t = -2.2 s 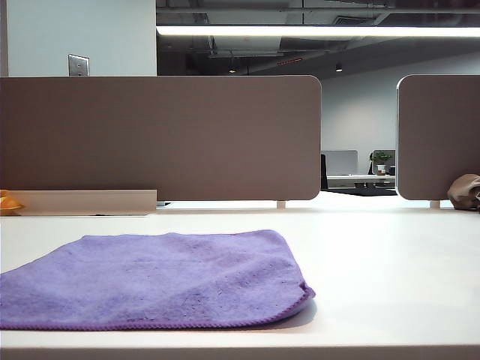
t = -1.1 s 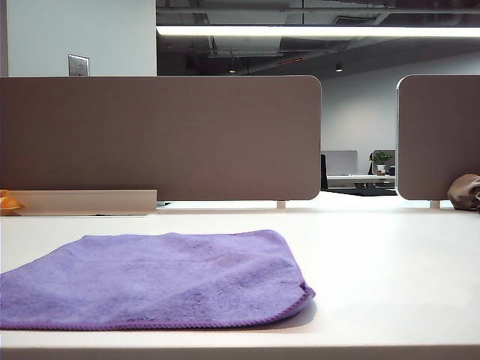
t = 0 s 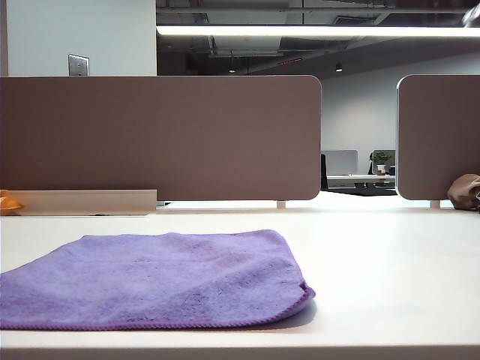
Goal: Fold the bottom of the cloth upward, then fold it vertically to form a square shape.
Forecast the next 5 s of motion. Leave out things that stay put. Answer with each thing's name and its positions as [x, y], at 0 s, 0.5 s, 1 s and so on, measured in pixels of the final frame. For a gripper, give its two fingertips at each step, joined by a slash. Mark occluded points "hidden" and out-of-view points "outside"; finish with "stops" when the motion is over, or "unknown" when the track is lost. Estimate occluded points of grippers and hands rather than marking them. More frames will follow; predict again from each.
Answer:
purple cloth: [154, 279] [154, 279] [154, 279] [154, 279] [154, 279] [153, 280] [153, 280] [153, 280] [152, 283] [155, 286] [166, 291]
robot's right gripper: [471, 15]/[473, 20] [329, 169]/[354, 202] [288, 271]/[330, 304] [283, 264]/[325, 299] [283, 265]/[326, 300] [291, 271]/[318, 294] [294, 284]/[322, 306] [288, 289]/[316, 311] [298, 296]/[302, 299] [316, 298]/[321, 301] [361, 295]/[367, 299]

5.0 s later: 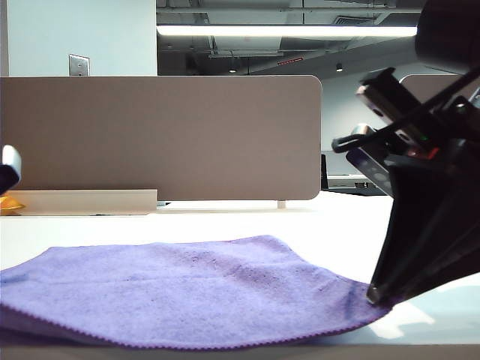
purple cloth: [167, 291] [164, 282] [166, 259] [162, 249] [158, 239] [163, 236] [165, 241] [147, 257] [144, 254] [144, 255] [150, 254]
robot's left gripper: outside outside [30, 190]/[34, 185] [61, 179]/[65, 174] [47, 182]/[50, 179] [58, 202]/[61, 198] [66, 207]/[77, 193] [67, 209]/[88, 181] [68, 205]/[89, 176] stops
robot's right gripper: [362, 295]/[368, 299] [395, 264]/[401, 268] [325, 180]/[329, 185] [297, 174]/[301, 178] [291, 169]/[294, 173] [286, 170]/[289, 174] [293, 171]/[299, 178] [286, 169]/[299, 186] [292, 190]/[314, 215] [292, 219]/[319, 247] [281, 228]/[306, 256]

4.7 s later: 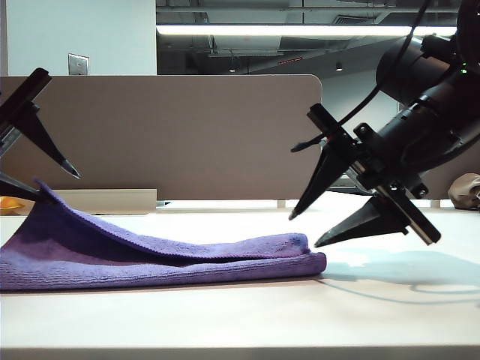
purple cloth: [144, 255] [153, 253] [158, 256] [161, 261] [161, 261] [161, 261] [161, 261] [161, 261] [161, 261] [159, 260] [153, 260]
robot's left gripper: [70, 205]/[91, 176] [70, 205]/[90, 177] [68, 207]/[89, 179] [67, 202]/[80, 186] [89, 153]/[92, 149] [48, 23]/[49, 19] [2, 13]/[4, 9] [6, 27]/[9, 23] [8, 23]/[10, 19] [8, 24]/[10, 19] [5, 31]/[7, 27]
robot's right gripper: [289, 219]/[315, 247] [265, 206]/[287, 235] [248, 170]/[267, 196] [250, 178]/[269, 203] [259, 128]/[261, 131] [316, 37]/[318, 39] [357, 95]/[360, 97] [301, 190]/[336, 221] [302, 219]/[338, 250] [287, 232]/[320, 267] [285, 241]/[294, 251]

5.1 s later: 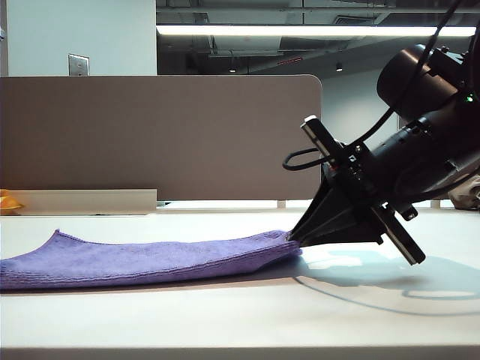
purple cloth: [151, 259] [179, 259] [177, 259] [159, 257] [140, 255] [127, 257] [118, 260] [113, 263] [109, 266] stops
robot's left gripper: [4, 32]/[7, 27] [4, 32]/[6, 28] [4, 32]/[6, 27] [3, 14]/[5, 10] outside outside outside outside outside outside outside
robot's right gripper: [287, 242]/[290, 246] [327, 225]/[332, 229] [275, 183]/[279, 185] [188, 186]/[193, 188] [129, 189]/[135, 191] [88, 195]/[94, 198] [55, 215]/[69, 220] [40, 210]/[84, 226] [123, 178]/[127, 179] [141, 71]/[145, 73] outside

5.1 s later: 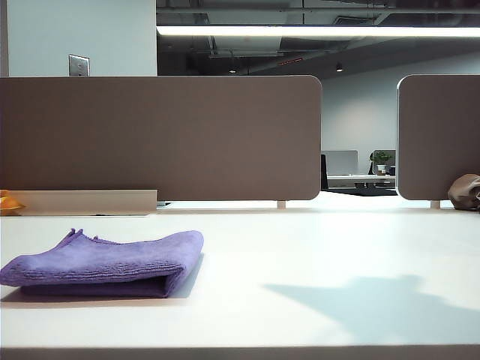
robot's right gripper: outside outside outside [386, 106]/[389, 108] [396, 158]/[399, 158] [396, 159]/[399, 159] [411, 130]/[414, 131] outside outside outside outside

